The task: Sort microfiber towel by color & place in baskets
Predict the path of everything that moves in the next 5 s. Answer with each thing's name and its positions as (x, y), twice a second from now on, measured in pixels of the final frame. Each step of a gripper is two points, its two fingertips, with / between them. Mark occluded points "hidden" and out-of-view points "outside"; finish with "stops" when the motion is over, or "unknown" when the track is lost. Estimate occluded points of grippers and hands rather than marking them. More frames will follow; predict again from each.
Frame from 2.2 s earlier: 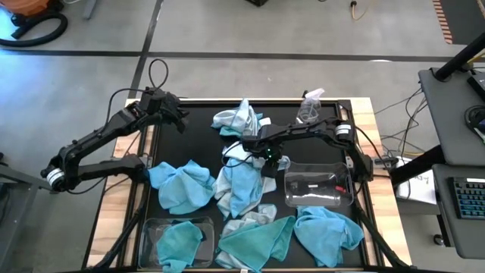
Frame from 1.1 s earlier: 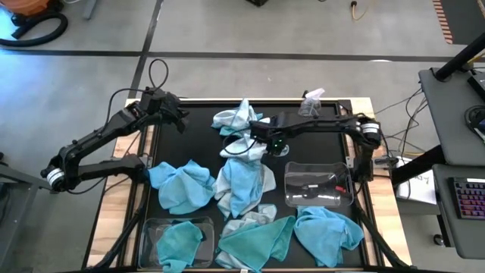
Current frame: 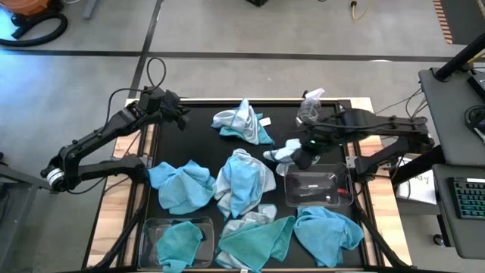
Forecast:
pale gray-blue towel: (289, 155) (297, 162) (313, 180) (313, 180) (314, 182) (312, 183) stops
right gripper: (300, 163)/(297, 159) (322, 168)/(319, 164) (336, 177)/(333, 172) (332, 181)/(329, 176) (322, 187)/(318, 179) (311, 187)/(307, 173) (301, 187)/(296, 166) (291, 178)/(283, 157) (280, 163)/(269, 145) (269, 159)/(261, 140) (261, 149)/(255, 130)

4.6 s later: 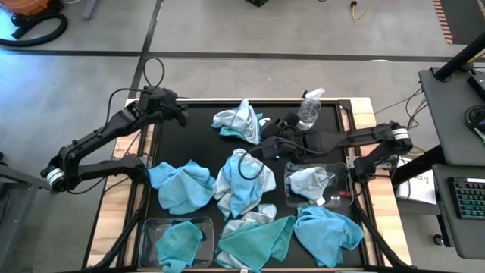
pale gray-blue towel: (239, 121) (239, 121) (239, 121) (239, 121) (239, 121) (239, 121) (239, 121) (239, 121) (239, 121) (240, 123) (251, 128)
right gripper: (267, 159)/(259, 139) (260, 147)/(254, 127) (256, 140)/(248, 123) (246, 140)/(239, 123) (243, 141)/(237, 124) (244, 139)/(237, 125) (244, 138)/(238, 126) (244, 138)/(239, 129) (242, 138)/(239, 133) (246, 134)/(242, 129) (259, 138)/(255, 133)

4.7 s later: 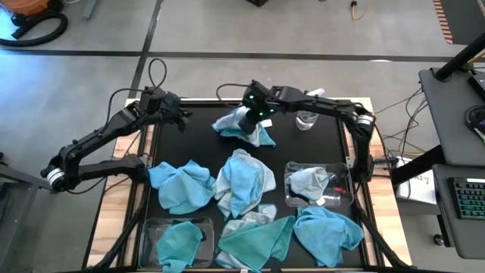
pale gray-blue towel: (240, 124) (257, 132) (275, 140) (292, 148) (297, 170) (300, 178) (303, 182) (308, 184) (310, 185) stops
right gripper: (247, 131)/(243, 127) (267, 143)/(263, 138) (286, 154)/(283, 149) (305, 165)/(302, 160) (311, 185)/(308, 180) (314, 195)/(311, 189) (318, 200)/(315, 195) (324, 206)/(320, 198) (324, 208)/(317, 193) (320, 207)/(312, 188) (300, 194)/(292, 173)

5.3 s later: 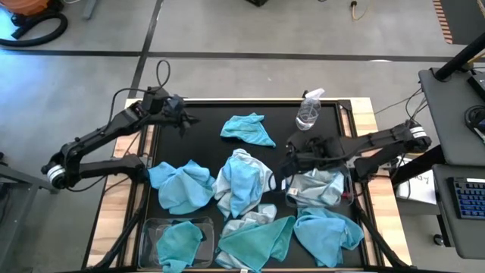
left gripper: (182, 137)/(200, 121) (199, 141)/(217, 126) (210, 143)/(225, 130) (222, 140)/(235, 129) (230, 143)/(241, 131) (233, 148)/(245, 133) (235, 148)/(247, 132) (238, 144)/(250, 127) (239, 143)/(251, 126) (241, 142)/(250, 130) (244, 140)/(249, 136)

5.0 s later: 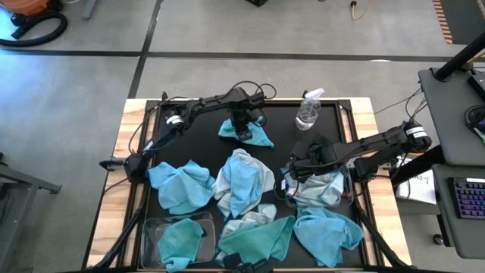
teal towel: (246, 132) (246, 133) (245, 134) (245, 130) (231, 144) (210, 167) (183, 206) (179, 234) (179, 237) stops
left gripper: (244, 140)/(249, 136) (244, 140)/(249, 137) (243, 139)/(249, 136) (240, 137)/(246, 134) (214, 156)/(220, 152) (184, 185)/(189, 180) (163, 224)/(167, 220) (158, 241)/(163, 237) (155, 245)/(166, 233) (154, 233)/(171, 212) (157, 218)/(173, 196)

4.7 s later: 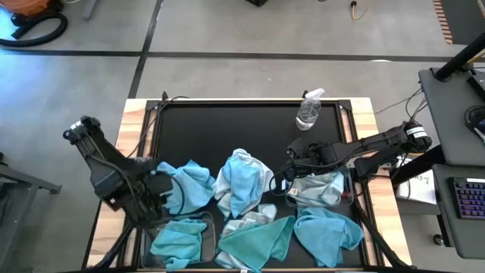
light blue towel: (186, 190) (186, 190) (186, 190) (186, 190) (187, 190) (188, 190) (189, 190) (189, 190) (187, 194) (185, 199) (175, 227)
left gripper: (155, 224)/(172, 201) (159, 215)/(174, 193) (162, 206)/(176, 184) (163, 205)/(176, 184) (165, 204)/(177, 185) (169, 201)/(177, 187) (173, 198)/(178, 190) (175, 196)/(178, 193) (169, 203)/(173, 200) (164, 210)/(167, 207) (154, 229)/(158, 225)

